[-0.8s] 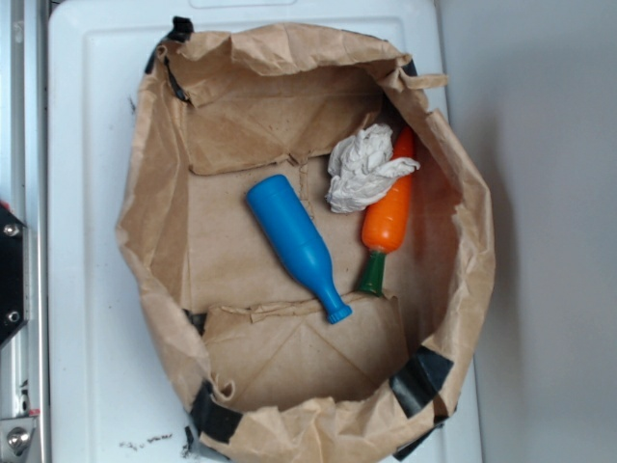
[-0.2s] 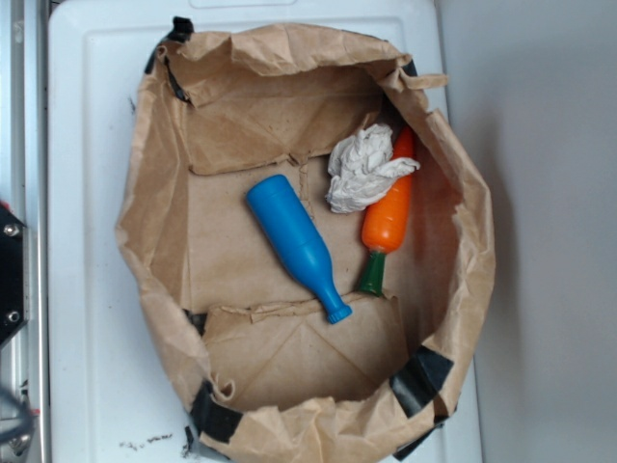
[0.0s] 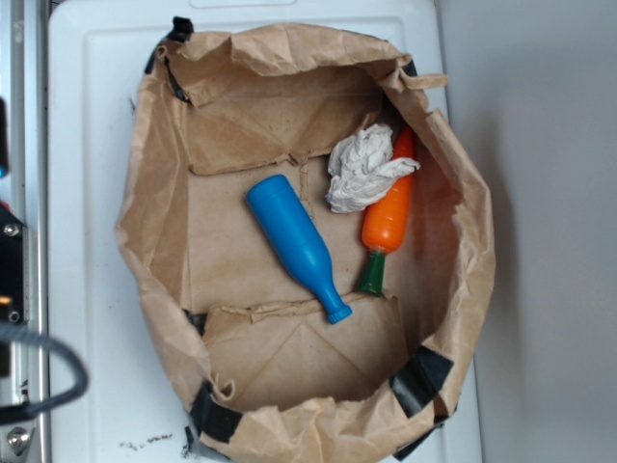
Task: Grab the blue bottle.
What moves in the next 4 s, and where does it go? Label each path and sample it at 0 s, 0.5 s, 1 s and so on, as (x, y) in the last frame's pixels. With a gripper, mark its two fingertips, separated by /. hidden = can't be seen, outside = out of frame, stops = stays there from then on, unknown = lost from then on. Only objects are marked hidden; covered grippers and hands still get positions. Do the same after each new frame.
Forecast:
blue plastic bottle: (296, 244) (296, 244) (296, 244) (296, 244) (296, 244) (297, 245) (301, 247) (293, 244) (287, 225)
robot's right gripper: outside (80, 172)/(73, 317) (241, 243)/(219, 369) (267, 246)/(245, 370) (278, 232)/(254, 338) (311, 217)/(290, 307) (313, 217)/(290, 301) (299, 221)/(280, 291) (286, 215)/(273, 293)

